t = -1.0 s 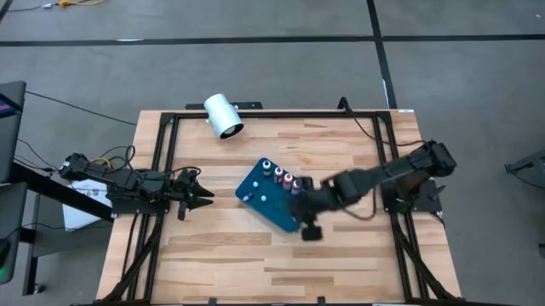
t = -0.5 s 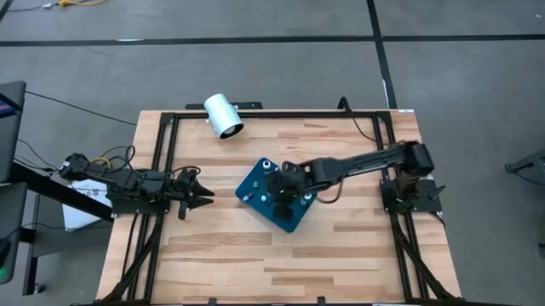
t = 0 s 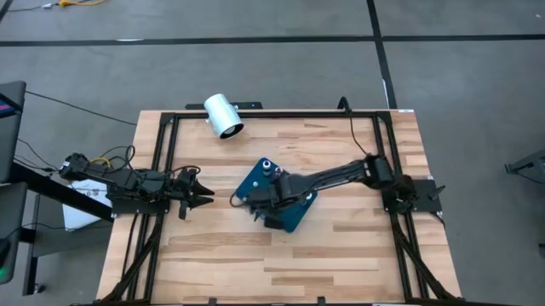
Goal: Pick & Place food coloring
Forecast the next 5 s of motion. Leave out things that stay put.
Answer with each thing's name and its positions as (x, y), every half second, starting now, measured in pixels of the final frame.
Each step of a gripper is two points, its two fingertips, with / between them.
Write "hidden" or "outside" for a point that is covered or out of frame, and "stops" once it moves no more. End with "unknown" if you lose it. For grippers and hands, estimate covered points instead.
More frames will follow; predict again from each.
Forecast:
robot's left gripper: (215, 195)/(214, 201) (215, 195)/(214, 201) (215, 195)/(214, 201) (215, 195)/(214, 201) (215, 195)/(214, 201) (215, 195)/(214, 201) (213, 203)/(210, 210) (207, 207)/(202, 214) (206, 199)/(202, 206) (210, 189)/(207, 197) (208, 186)/(205, 194)
robot's right gripper: (274, 202)/(274, 199) (275, 205)/(276, 202) (277, 204)/(277, 202) (276, 207)/(278, 199) (271, 188)/(274, 179) (276, 177)/(279, 168) (288, 192)/(290, 183) (312, 193)/(315, 184) (335, 180)/(338, 172) (347, 172)/(350, 166) (349, 175)/(350, 168)

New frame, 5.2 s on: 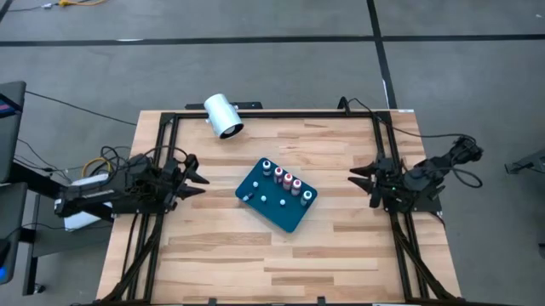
robot's left gripper: (209, 183)/(206, 190) (212, 162)/(213, 169) (212, 163)/(212, 170) (210, 163)/(210, 170) (213, 167)/(213, 174) (214, 172)/(214, 179) stops
robot's right gripper: (348, 177)/(350, 171) (350, 168)/(353, 162) stops

